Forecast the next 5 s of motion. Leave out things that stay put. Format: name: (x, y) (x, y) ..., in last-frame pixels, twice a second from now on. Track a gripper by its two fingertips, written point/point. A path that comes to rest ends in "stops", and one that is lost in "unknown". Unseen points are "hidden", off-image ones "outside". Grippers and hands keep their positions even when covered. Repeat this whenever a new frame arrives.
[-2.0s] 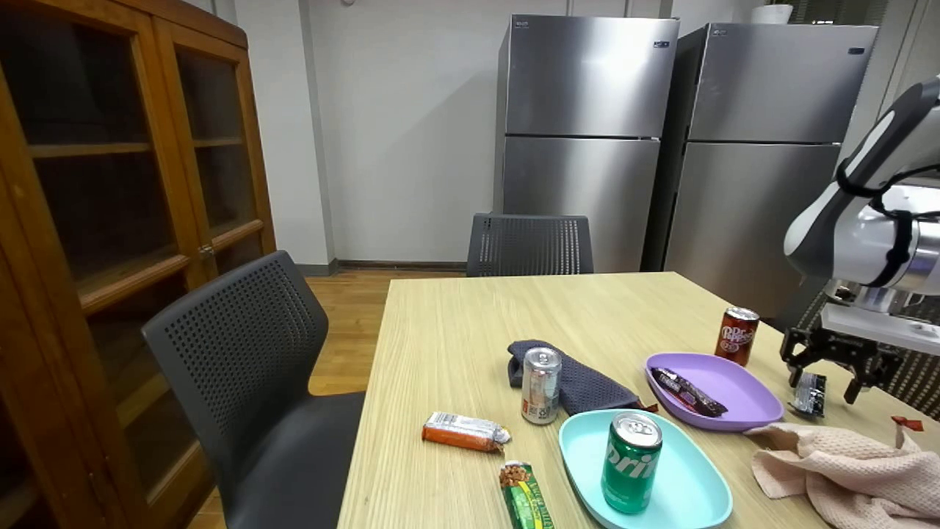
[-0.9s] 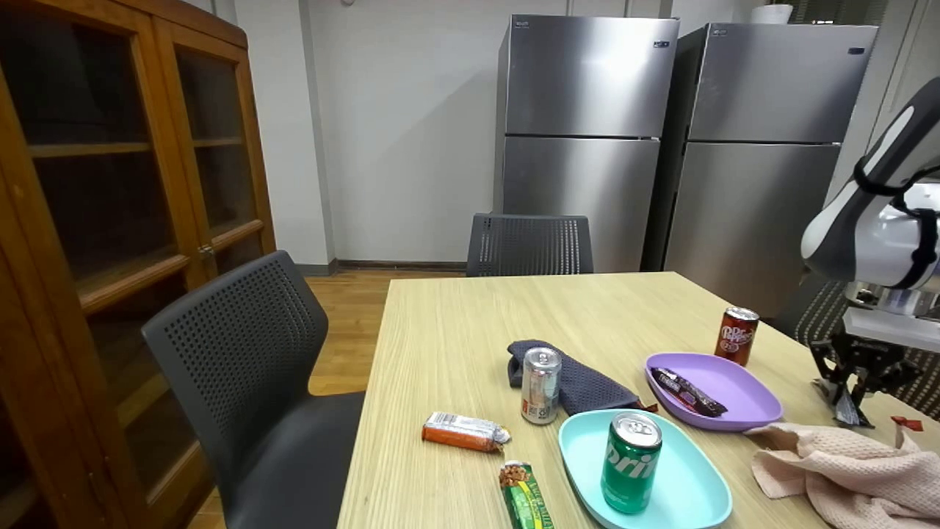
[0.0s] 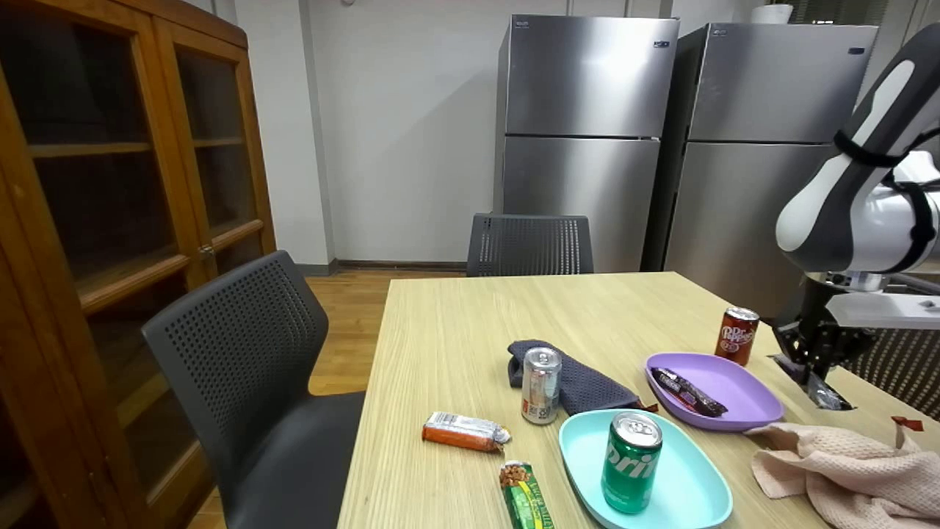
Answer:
black and silver snack bar: (811, 382) (773, 370) (743, 373) (732, 386) (724, 389) (716, 391) stops
gripper: (815, 382)/(801, 382) (773, 369)/(762, 370) (742, 371)/(732, 373) (734, 385)/(725, 387) (726, 389)/(716, 392) (750, 374)/(720, 382) (789, 355)/(740, 357) (803, 342)/(749, 339) (803, 343)/(749, 340) (800, 341)/(746, 338) (787, 331)/(735, 328)

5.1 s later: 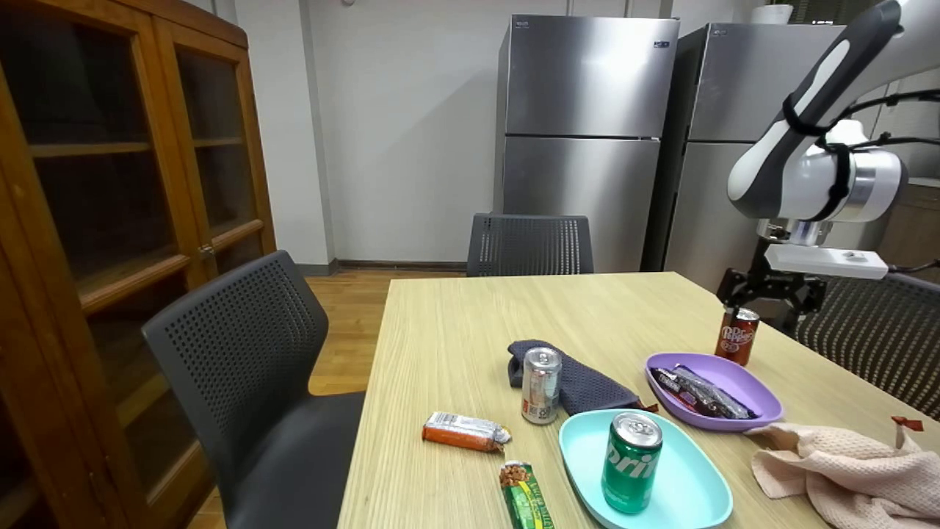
red Dr Pepper can: (736, 336) (736, 336) (736, 336) (735, 335) (734, 334) (739, 327) (746, 322) (753, 318) (727, 332) (704, 346) (674, 354)
gripper: (785, 330)/(733, 327) (772, 332)/(722, 328) (764, 330)/(715, 325) (751, 334)/(720, 331) (751, 333)/(719, 330) (759, 317)/(727, 316) (769, 311)/(737, 311) (770, 310)/(738, 311) (742, 324)/(712, 327) (715, 334)/(688, 341) (685, 341)/(659, 351)

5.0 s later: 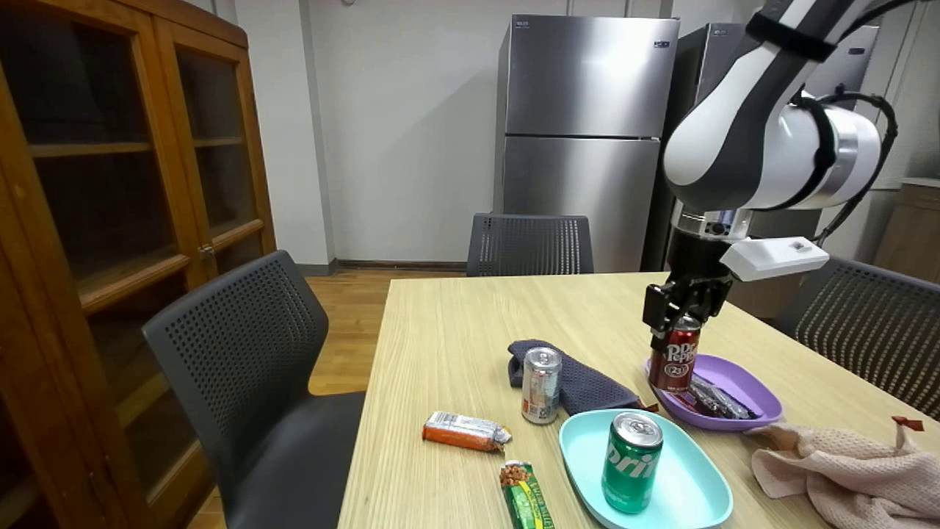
red Dr Pepper can: (674, 354) (655, 371) (661, 401) (673, 419) (676, 426) (680, 437) stops
gripper: (685, 341)/(659, 351) (664, 354)/(641, 366) (668, 382)/(648, 398) (677, 398)/(659, 416) (679, 405)/(662, 424) (682, 415)/(664, 435) (683, 415)/(672, 438) (683, 411)/(673, 440) (687, 388)/(671, 421) (675, 363)/(653, 391) (652, 339)/(626, 361)

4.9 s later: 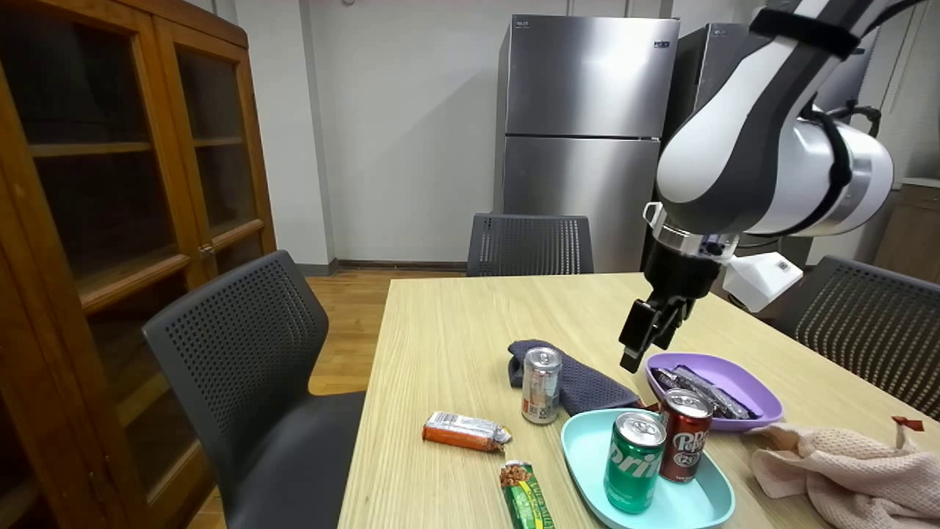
gripper: (655, 345)/(630, 368) (651, 339)/(625, 361) (651, 339)/(625, 361) (651, 339)/(625, 361) (648, 341)/(623, 363) (602, 324)/(578, 348) (560, 318)/(539, 344) (546, 329)/(528, 358) (542, 351)/(527, 382) (542, 357)/(530, 390) (545, 356)/(534, 390)

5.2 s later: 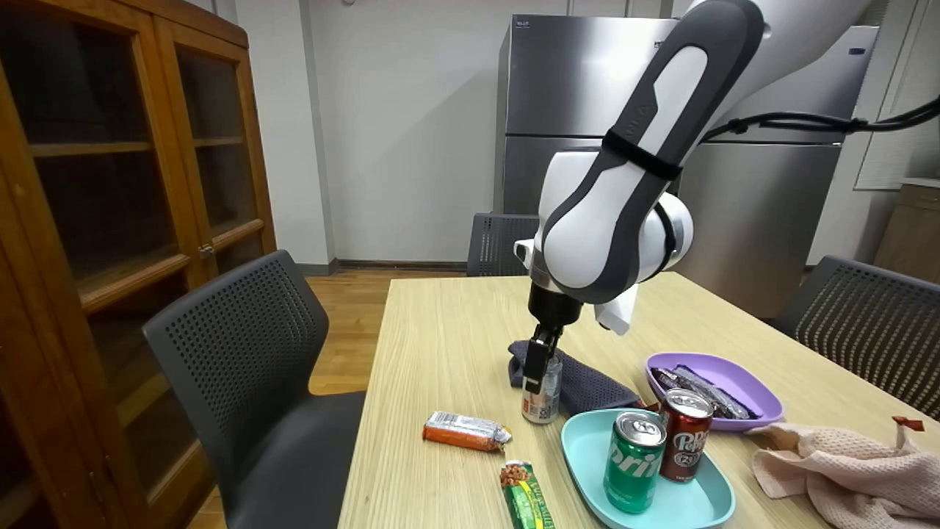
silver soda can: (540, 385) (540, 385) (540, 385) (540, 385) (540, 385) (540, 384) (535, 369) (535, 361) (562, 378) (583, 386) (594, 398)
gripper: (545, 356)/(534, 391) (546, 358)/(535, 393) (547, 359)/(536, 394) (547, 359)/(536, 393) (548, 362)/(537, 396) (544, 371)/(538, 396) (537, 357)/(534, 382) (533, 348)/(535, 375) (561, 362)/(564, 391) (586, 373)/(585, 401) (599, 386)/(593, 412)

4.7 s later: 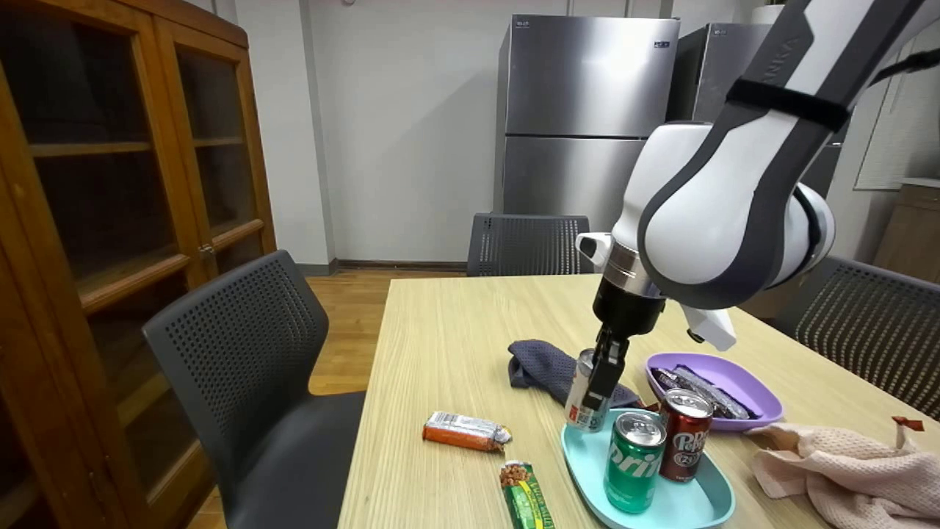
silver soda can: (590, 389) (595, 402) (600, 414) stops
gripper: (593, 377)/(590, 405) (599, 388)/(592, 415) (608, 400)/(597, 425) (607, 403)/(592, 426) (605, 394)/(584, 427) (605, 375)/(582, 408) (594, 347)/(571, 379) (557, 335)/(536, 370) (510, 332)/(491, 373) (477, 339)/(458, 382) (478, 338)/(458, 382)

